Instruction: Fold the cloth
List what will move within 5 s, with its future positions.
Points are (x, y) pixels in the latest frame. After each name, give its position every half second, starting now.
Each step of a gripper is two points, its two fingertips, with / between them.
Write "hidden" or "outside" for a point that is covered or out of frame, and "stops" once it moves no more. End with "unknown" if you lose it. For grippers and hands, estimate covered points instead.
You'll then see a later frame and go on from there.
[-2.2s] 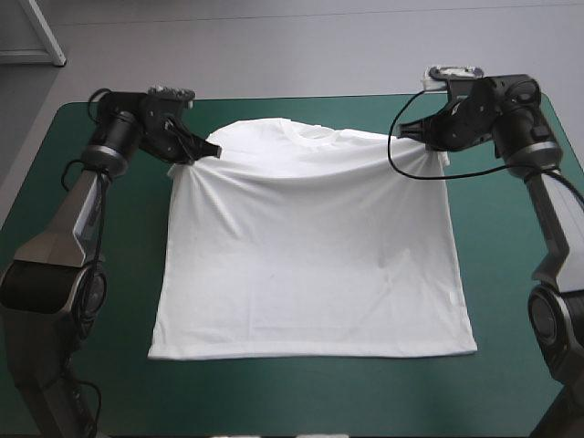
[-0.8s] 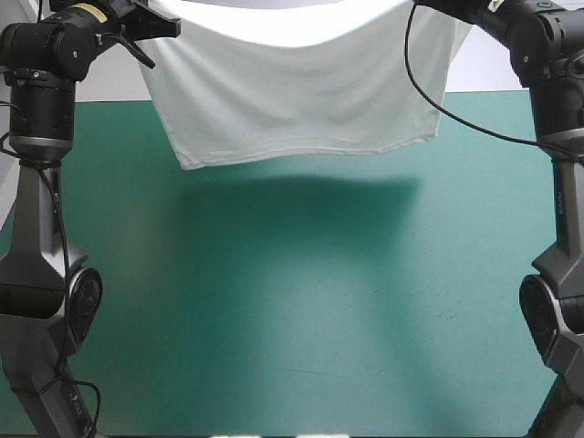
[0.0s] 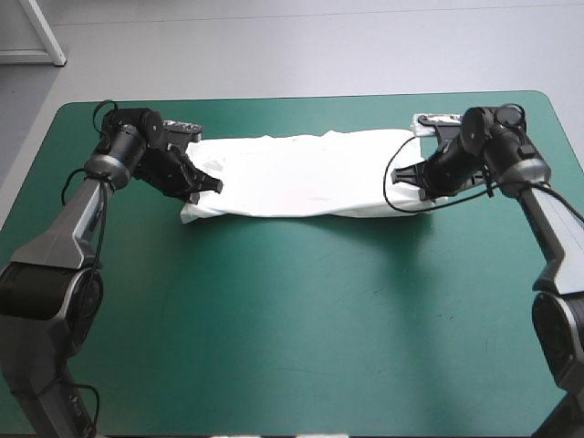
white T-shirt: (309, 175) (308, 222) (308, 248) (308, 250) (309, 253) (309, 253) (310, 253) (310, 253) (310, 250) (308, 229) (308, 196)
left gripper: (191, 203)/(195, 202) (163, 266)/(168, 266) (160, 303)/(165, 302) (154, 285)/(171, 287) (149, 267)/(176, 272) (145, 310)/(175, 318) (169, 316)/(174, 316) (169, 316)/(174, 316) (170, 309)/(174, 308) (175, 254)/(180, 253) (176, 183)/(182, 182)
right gripper: (422, 198)/(426, 199) (451, 279)/(455, 280) (447, 317)/(452, 318) (442, 292)/(455, 295) (436, 266)/(458, 273) (425, 273)/(449, 279) (415, 325)/(439, 326) (427, 330)/(440, 331) (435, 325)/(440, 326) (425, 261)/(430, 263) (422, 182)/(428, 184)

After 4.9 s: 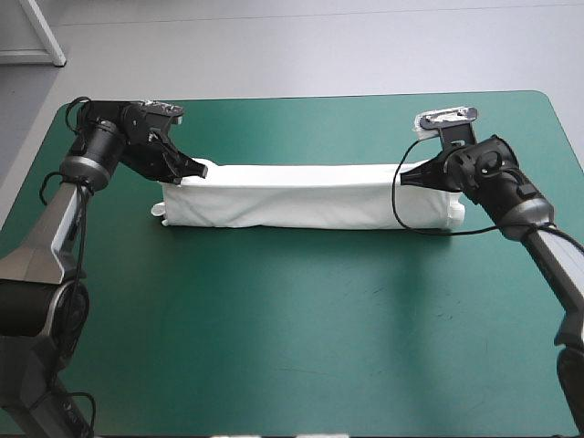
white T-shirt: (308, 196) (308, 196) (308, 196) (308, 196) (308, 196) (307, 196) (304, 192) (300, 187) (290, 182) (278, 177) (261, 175)
left gripper: (175, 183)/(180, 183) (180, 179)/(193, 178) (184, 174)/(205, 172) (230, 167)/(252, 167) (275, 186)/(289, 186) (291, 198)/(296, 197) (294, 198)/(298, 197) (296, 197)/(301, 196) (262, 200)/(267, 199) (226, 202)/(231, 201) (183, 232)/(188, 231)
right gripper: (424, 183)/(429, 184) (409, 179)/(425, 181) (395, 175)/(421, 177) (430, 166)/(446, 174) (431, 171)/(441, 185) (414, 174)/(422, 189) (407, 165)/(412, 174) (399, 156)/(402, 160) (375, 138)/(378, 142) (351, 119)/(353, 124) (305, 113)/(306, 118)

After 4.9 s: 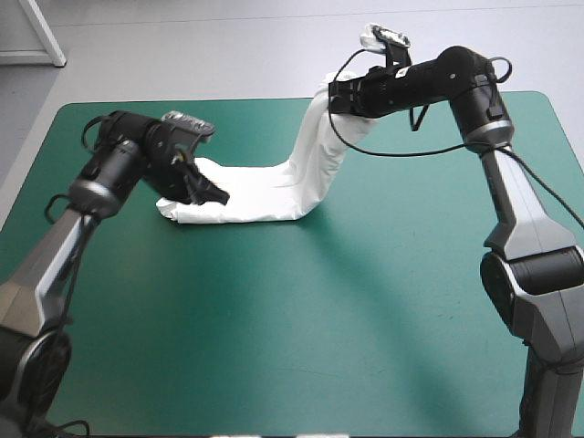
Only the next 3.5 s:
white T-shirt: (269, 172) (228, 188) (210, 201) (206, 202) (206, 202) (209, 202) (305, 201) (402, 199)
left gripper: (196, 204)/(202, 203) (142, 317)/(148, 316) (140, 333)/(145, 332) (142, 333)/(148, 332) stops
right gripper: (330, 104)/(332, 109) (207, 146)/(211, 153) (183, 159)/(193, 168) (238, 149)/(252, 155) (280, 169)/(298, 168) (278, 212)/(282, 213) (374, 217)/(378, 219) (471, 222)/(475, 225)

